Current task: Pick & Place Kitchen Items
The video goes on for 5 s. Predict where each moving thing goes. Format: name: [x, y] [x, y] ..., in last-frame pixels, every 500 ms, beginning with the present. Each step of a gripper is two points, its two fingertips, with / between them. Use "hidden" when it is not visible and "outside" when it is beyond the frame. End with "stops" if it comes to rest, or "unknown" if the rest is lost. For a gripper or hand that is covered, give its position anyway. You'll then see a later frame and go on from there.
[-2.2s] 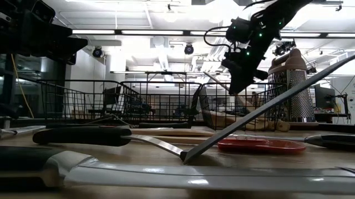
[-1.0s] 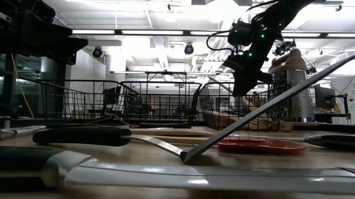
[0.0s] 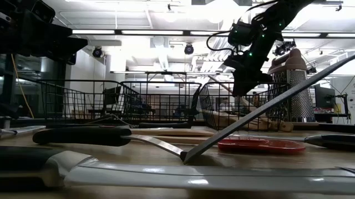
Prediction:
wooden spatula: [242, 100] [240, 117] stops
robot's right gripper: [235, 96]/[239, 97] [233, 94]/[240, 97] [233, 75]/[239, 79] [246, 51]/[251, 60] [270, 37]/[272, 49] [307, 61]/[305, 74] [329, 100]/[335, 109] [326, 117]/[332, 125] [344, 152]/[339, 151] [339, 160]/[331, 153] [329, 155]/[326, 152]

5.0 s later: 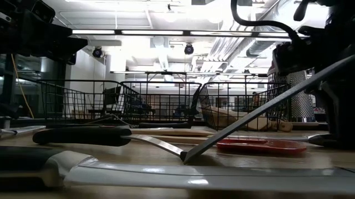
black-handled knife: [305, 139] [272, 95] [192, 40] [184, 31] [176, 23] [168, 21] [161, 19] [161, 13] [161, 9] [161, 7] [161, 6]
robot's left gripper: [86, 45]/[72, 36] [86, 45]/[72, 36] [86, 45]/[72, 36] [85, 45]/[72, 33] [87, 24]/[74, 11] [101, 33]/[97, 23] [131, 26]/[131, 18] [158, 26]/[162, 19] [162, 21]/[163, 13] [162, 19]/[163, 13] [163, 15]/[163, 9]
robot's right gripper: [329, 155]/[326, 152] [270, 97]/[270, 97] [199, 50]/[201, 51] [179, 29]/[180, 32] [179, 27]/[179, 29] [165, 21]/[165, 24] [161, 18]/[162, 21] [160, 9]/[160, 12] [161, 6]/[161, 10] [161, 4]/[161, 8] outside/[161, 3]

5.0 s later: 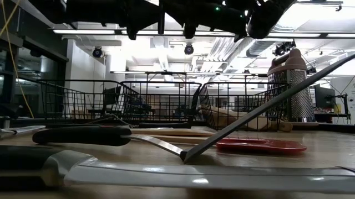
black-handled knife: [161, 6] [161, 6] [161, 8] [161, 18] [161, 39] [162, 67] [167, 77] [169, 87] [168, 92] [168, 91] [168, 103]
robot's left gripper: [163, 15]/[163, 9] [173, 20]/[174, 14] [173, 22]/[173, 19] [172, 28]/[172, 25] [161, 55]/[163, 54] [151, 78]/[154, 76] [158, 91]/[160, 90] [155, 104]/[157, 103] [152, 106]/[155, 106] [155, 105]/[159, 104] [151, 107]/[156, 105]
robot's right gripper: outside/[161, 3] [161, 1]/[161, 5] [161, 5]/[160, 8] [161, 4]/[161, 16] [180, 25]/[185, 39] [185, 40]/[193, 52] [195, 52]/[203, 60] [199, 51]/[207, 60] [201, 54]/[210, 62] stops

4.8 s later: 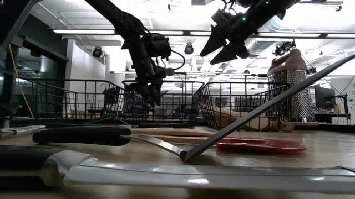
black-handled knife: [168, 91] [168, 121] stops
robot's left gripper: [152, 106]/[156, 105] [151, 107]/[157, 105] [161, 84]/[165, 82] [160, 68]/[163, 66] [169, 54]/[171, 50] [177, 40]/[177, 36] stops
robot's right gripper: [202, 56]/[211, 64] [203, 56]/[211, 64] [212, 54]/[220, 62] [247, 51]/[255, 61] [299, 52]/[313, 65] outside outside outside outside outside outside

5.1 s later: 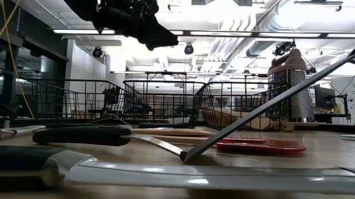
black-handled steel knife: [353, 137] [339, 112] [277, 48] [231, 28] [196, 19] [181, 20] [177, 25] [176, 27] [171, 37] [165, 50] [158, 62]
robot's left gripper: [177, 42]/[176, 39] [177, 42]/[176, 38] [178, 40]/[177, 35] [178, 40]/[177, 35] [178, 40]/[178, 31] [180, 37]/[179, 25] [179, 38]/[179, 30] [178, 38]/[178, 35] [171, 54]/[172, 52] [154, 75]/[156, 74] [148, 77]/[152, 75]
robot's right gripper: outside outside [271, 47]/[272, 50] [218, 13]/[219, 15] [193, 17]/[194, 19] [180, 13]/[181, 16] [178, 18]/[178, 20] [177, 19]/[178, 22] [175, 29]/[178, 39] [187, 32]/[193, 42] [195, 30]/[201, 41]

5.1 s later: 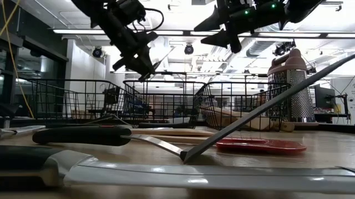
black-handled steel knife: [157, 65] [157, 79] [157, 94] [159, 102] [162, 120] stops
robot's left gripper: [149, 75]/[152, 73] [153, 86]/[157, 85] [146, 101]/[150, 101] [148, 103]/[153, 102] [149, 102]/[153, 101] [148, 75]/[148, 75] [124, 82]/[124, 82] [116, 101]/[115, 102] [117, 106]/[115, 108] [116, 108]/[113, 111] [118, 105]/[111, 110]
robot's right gripper: [195, 30]/[201, 41] [196, 35]/[203, 45] [197, 38]/[203, 47] [197, 39]/[203, 48] [198, 41]/[204, 50] [200, 45]/[206, 54] [212, 36]/[217, 45] [216, 33]/[221, 42] stops

